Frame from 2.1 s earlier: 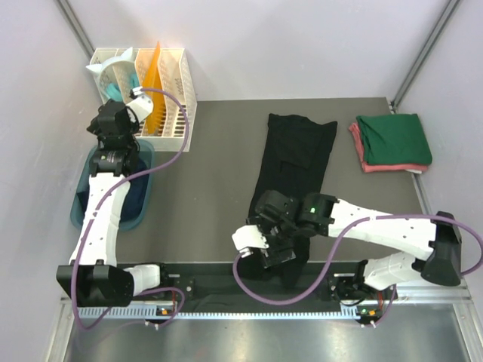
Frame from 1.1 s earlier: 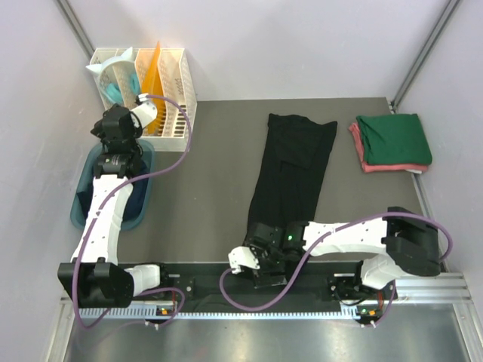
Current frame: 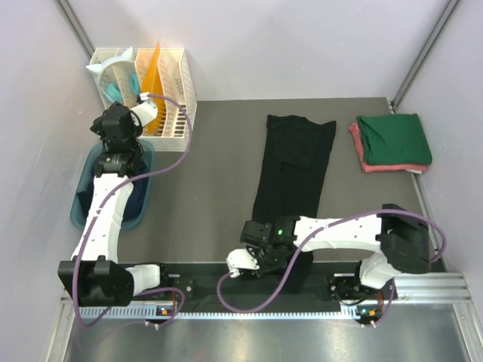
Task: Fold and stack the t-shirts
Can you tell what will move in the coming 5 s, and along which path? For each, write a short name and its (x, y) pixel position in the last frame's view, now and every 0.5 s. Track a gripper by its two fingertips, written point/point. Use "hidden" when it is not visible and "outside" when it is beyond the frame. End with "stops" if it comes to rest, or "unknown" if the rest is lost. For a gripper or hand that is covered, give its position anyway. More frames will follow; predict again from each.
black t-shirt: (290, 199) (292, 190) (294, 179) (294, 170) (295, 166) stops
robot's left gripper: (97, 121)/(111, 130) (102, 121)/(116, 131) (104, 121)/(118, 130) (107, 123)/(122, 132) (108, 122)/(122, 132) (109, 124)/(123, 134) (110, 125)/(124, 135) (175, 153)/(181, 167) (201, 150)/(205, 165) (198, 148)/(201, 163) (197, 151)/(200, 166)
robot's right gripper: (271, 267)/(270, 266) (282, 245)/(281, 244) (284, 201)/(284, 200) (290, 174)/(289, 173) (285, 160)/(285, 159) (288, 154)/(288, 149) (298, 151)/(304, 126) (303, 189)/(309, 166) (300, 181)/(307, 165) (289, 182)/(297, 166) (292, 169)/(293, 167)

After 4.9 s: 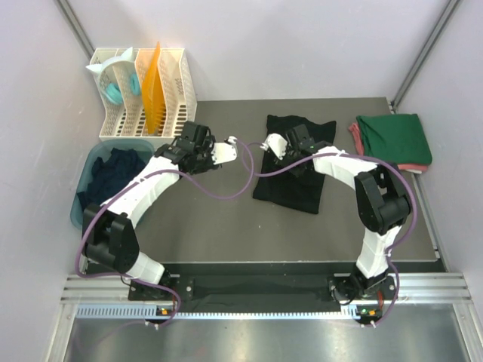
robot's left gripper: (197, 150)/(201, 165) (197, 151)/(200, 166) (197, 151)/(200, 166) (198, 151)/(201, 167) (246, 157)/(245, 171) (269, 158)/(267, 168) (279, 156)/(276, 166) (278, 164)/(277, 169) (281, 164)/(281, 164) (285, 141)/(285, 141) (281, 126)/(279, 140)
robot's right gripper: (291, 171)/(293, 167) (300, 161)/(302, 158) (314, 155)/(316, 150) (322, 149)/(333, 131) (329, 150)/(344, 128) (356, 151)/(374, 129) stops

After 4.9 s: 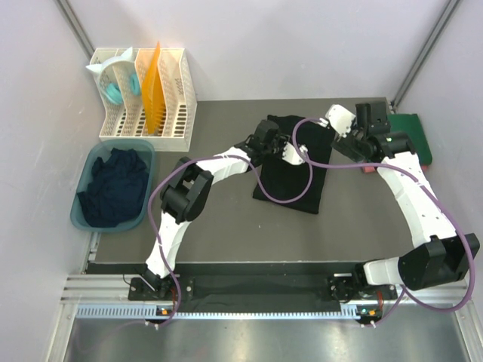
robot's left gripper: (282, 134)/(280, 142) (273, 103)/(275, 119) (263, 148)/(262, 153) (268, 147)/(266, 156) (271, 139)/(268, 148) (274, 144)/(271, 153) (277, 148)/(274, 157) (280, 152)/(280, 152) (280, 144)/(280, 144) (276, 137)/(276, 139) (258, 122)/(258, 143)
robot's right gripper: (359, 151)/(376, 129) (359, 151)/(376, 129) (367, 146)/(374, 137) stops

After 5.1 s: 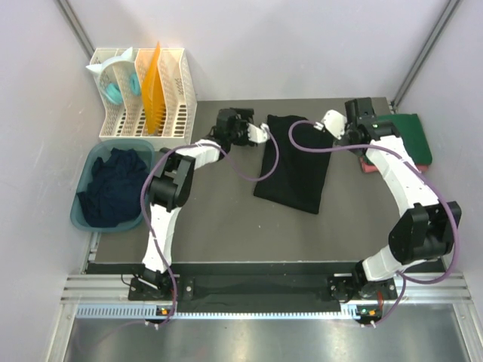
robot's left gripper: (244, 110)/(247, 132) (256, 111)/(261, 135) (272, 130)/(275, 153) (275, 127)/(275, 127) (282, 141)/(282, 141) (273, 147)/(273, 147) (269, 145)/(269, 146) (260, 140)/(265, 153) (268, 145)/(271, 156) (270, 147)/(273, 157) (272, 148)/(276, 158)
robot's right gripper: (362, 149)/(365, 145) (324, 164)/(324, 164) (317, 157)/(317, 157) (322, 156)/(322, 156) (320, 160)/(321, 159) (321, 161)/(322, 161) (322, 161)/(323, 161) (322, 161)/(322, 161) stops

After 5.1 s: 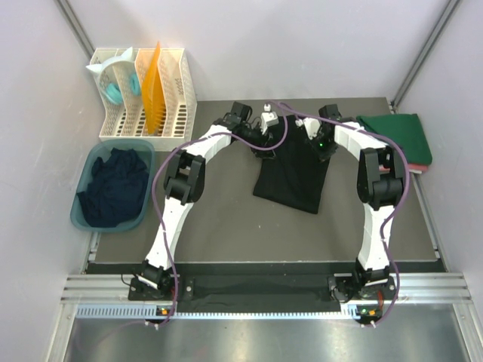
robot's left gripper: (273, 149)/(276, 157) (275, 153)/(275, 153) (268, 149)/(268, 149) (265, 145)/(266, 147) (242, 133)/(245, 137) (200, 119)/(205, 123) (190, 126)/(195, 130) (188, 120)/(193, 124) (180, 116)/(184, 121) stops
robot's right gripper: (318, 162)/(318, 161) (318, 162)/(319, 161) (318, 161)/(318, 161) (316, 161)/(317, 161) (315, 163)/(322, 157) (297, 182)/(304, 156) (292, 210)/(297, 185) (285, 195)/(289, 183) (278, 201)/(278, 200) (289, 185)/(289, 183) (299, 151)/(300, 150)

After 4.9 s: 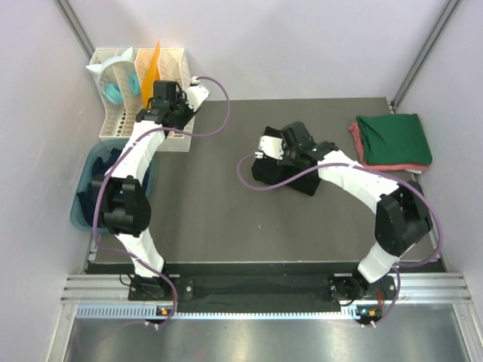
robot's left gripper: (181, 115)/(186, 120) (183, 116)/(188, 122) (185, 118)/(190, 124) (186, 120)/(191, 125) (186, 120)/(192, 126) (187, 121)/(193, 126) (187, 121)/(193, 126) (188, 129)/(194, 134) (188, 130)/(194, 135) (207, 131)/(210, 136) (261, 148)/(262, 159)
robot's right gripper: (300, 153)/(300, 152) (304, 148)/(304, 147) (309, 141)/(309, 141) (314, 136)/(321, 116) (321, 135)/(330, 116) (313, 146)/(323, 123) (305, 172)/(307, 147) (291, 139)/(292, 116) (291, 122)/(296, 101) (317, 137)/(318, 135) (316, 169)/(316, 169)

